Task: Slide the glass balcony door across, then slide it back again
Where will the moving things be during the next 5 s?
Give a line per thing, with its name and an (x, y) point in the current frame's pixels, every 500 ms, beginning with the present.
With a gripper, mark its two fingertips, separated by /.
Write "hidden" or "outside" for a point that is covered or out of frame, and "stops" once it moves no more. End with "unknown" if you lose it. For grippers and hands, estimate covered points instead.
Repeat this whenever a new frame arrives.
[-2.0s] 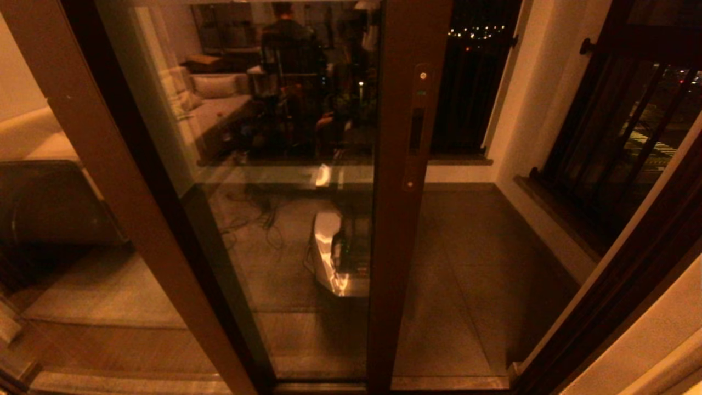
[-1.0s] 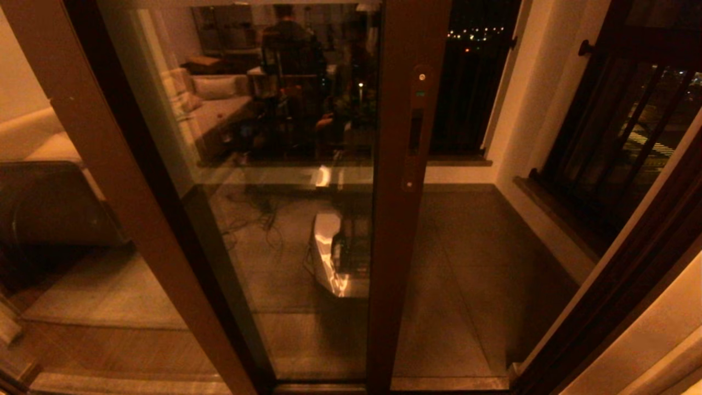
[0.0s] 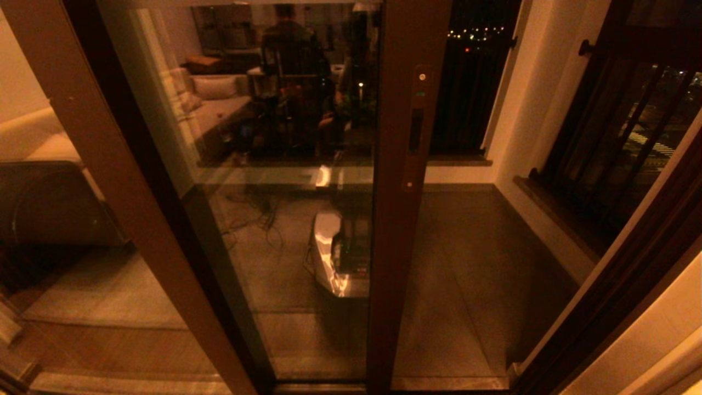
robot's left gripper: outside outside outside outside outside outside (128, 56)/(130, 56) (329, 87)/(332, 86) (415, 107)/(417, 107) (464, 125)/(467, 125) (458, 146)/(460, 147)

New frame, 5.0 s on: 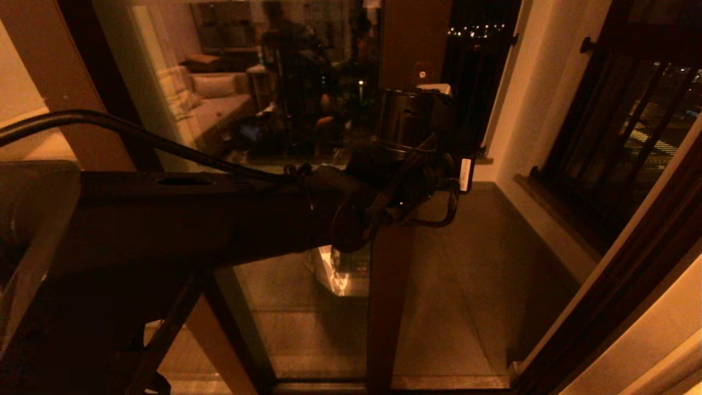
sliding glass door: (285, 181) (284, 181) (283, 181) (278, 181) (270, 182) (261, 182) (248, 184) (233, 185) (216, 186) (201, 188) (191, 189)
robot's left gripper: (458, 146)/(460, 147) (436, 154)/(438, 154) (428, 152)/(430, 153) (420, 150)/(422, 150) (412, 143)/(414, 143) (397, 134)/(399, 134) (375, 122)/(376, 122) (355, 112)/(357, 112) (328, 106)/(330, 106) (302, 103)/(304, 103) (273, 97)/(275, 97)

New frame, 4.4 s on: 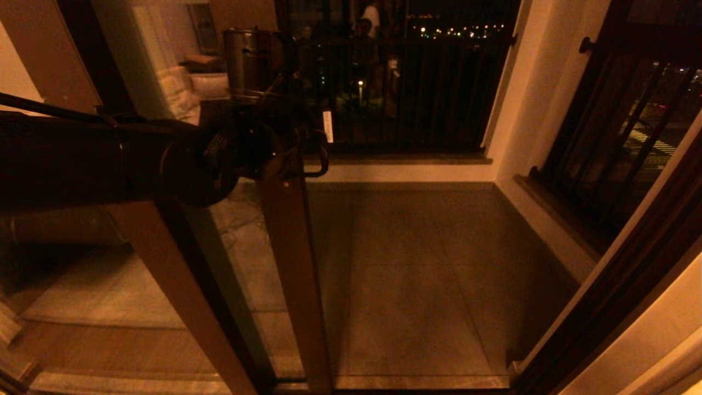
sliding glass door: (203, 188) (193, 189) (183, 189) (176, 190) (170, 191) (163, 193) stops
robot's left gripper: (307, 106)/(309, 106) (278, 97)/(280, 97) (258, 94)/(260, 94) (245, 97)/(247, 96) (231, 95)/(233, 94) (217, 97)/(219, 97) (207, 97)/(209, 97) (183, 78)/(185, 77) (144, 132)/(146, 132) (141, 116)/(167, 109) (170, 124)/(220, 112)

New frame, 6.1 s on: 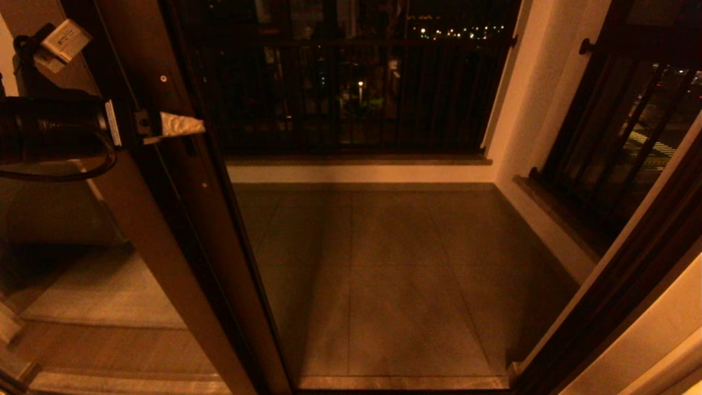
sliding glass door: (159, 193) (159, 193) (159, 193) (159, 193) (160, 193) (162, 193) (167, 192) (177, 190) (185, 190) (188, 189) (191, 189)
robot's left gripper: (165, 121)/(205, 112) (177, 129)/(215, 119) (186, 132)/(223, 122) (191, 130)/(229, 121) (201, 130)/(239, 121) (211, 130)/(249, 122) (226, 129)/(266, 123) (245, 129)/(288, 124) (263, 124)/(308, 120) stops

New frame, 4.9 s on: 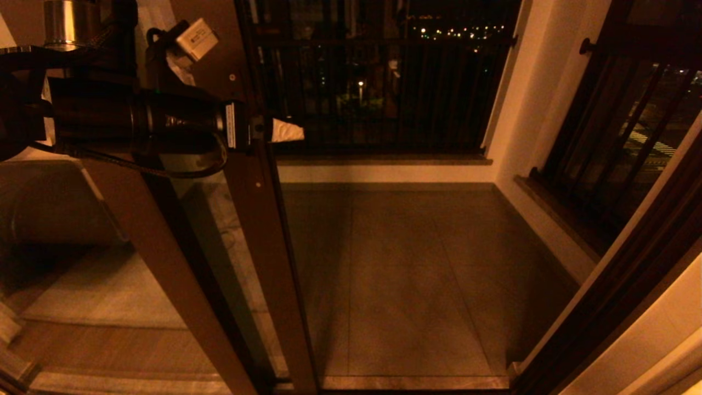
sliding glass door: (191, 189) (191, 189) (191, 189) (191, 189) (191, 189) (192, 189) (194, 189) (200, 188) (204, 187) stops
robot's left gripper: (260, 122)/(308, 119) (261, 120)/(308, 116) (265, 122)/(312, 119) (245, 116)/(292, 111) (240, 114)/(287, 108) (250, 114)/(297, 109) (259, 110)/(307, 105) (266, 110)/(314, 106) (275, 114)/(323, 110) (279, 114)/(327, 111) (289, 112)/(339, 109)

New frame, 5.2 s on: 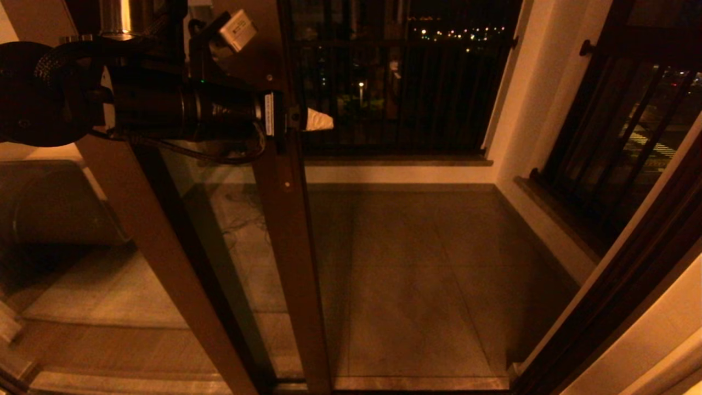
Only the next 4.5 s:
sliding glass door: (209, 187) (215, 186) (221, 186) (227, 185) (235, 184) (245, 184) (250, 184) (255, 184) (261, 183) (269, 182)
robot's left gripper: (293, 113)/(343, 110) (305, 114)/(356, 111) (314, 115)/(366, 112) (330, 114)/(385, 112) (341, 114)/(396, 114) (352, 118)/(409, 119) (365, 122)/(423, 124) (375, 124)/(435, 127) (387, 126)/(449, 130) (400, 138)/(463, 146)

